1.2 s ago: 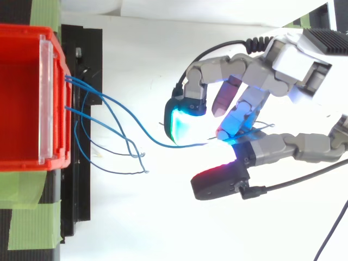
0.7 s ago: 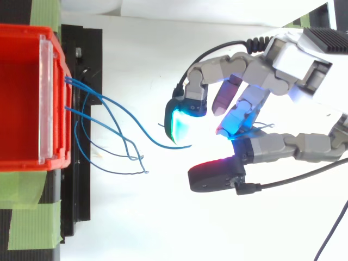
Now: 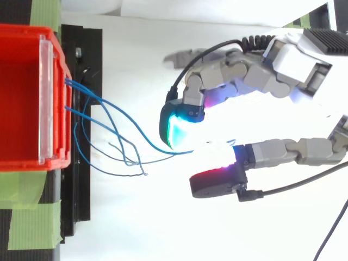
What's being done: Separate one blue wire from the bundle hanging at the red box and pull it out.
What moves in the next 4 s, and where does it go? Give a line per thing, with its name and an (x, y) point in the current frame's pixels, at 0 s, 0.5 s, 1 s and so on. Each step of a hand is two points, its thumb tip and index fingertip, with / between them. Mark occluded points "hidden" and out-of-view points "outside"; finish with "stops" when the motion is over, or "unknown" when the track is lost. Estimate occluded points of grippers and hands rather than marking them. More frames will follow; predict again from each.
blue wire: (158, 150) (160, 148) (159, 142) (159, 137) (159, 132) stops
robot hand: (191, 181)/(171, 148) (195, 180)/(177, 151) (203, 187)/(184, 162) (211, 195)/(192, 173) (216, 198)/(198, 179) (217, 196)/(201, 177) stops

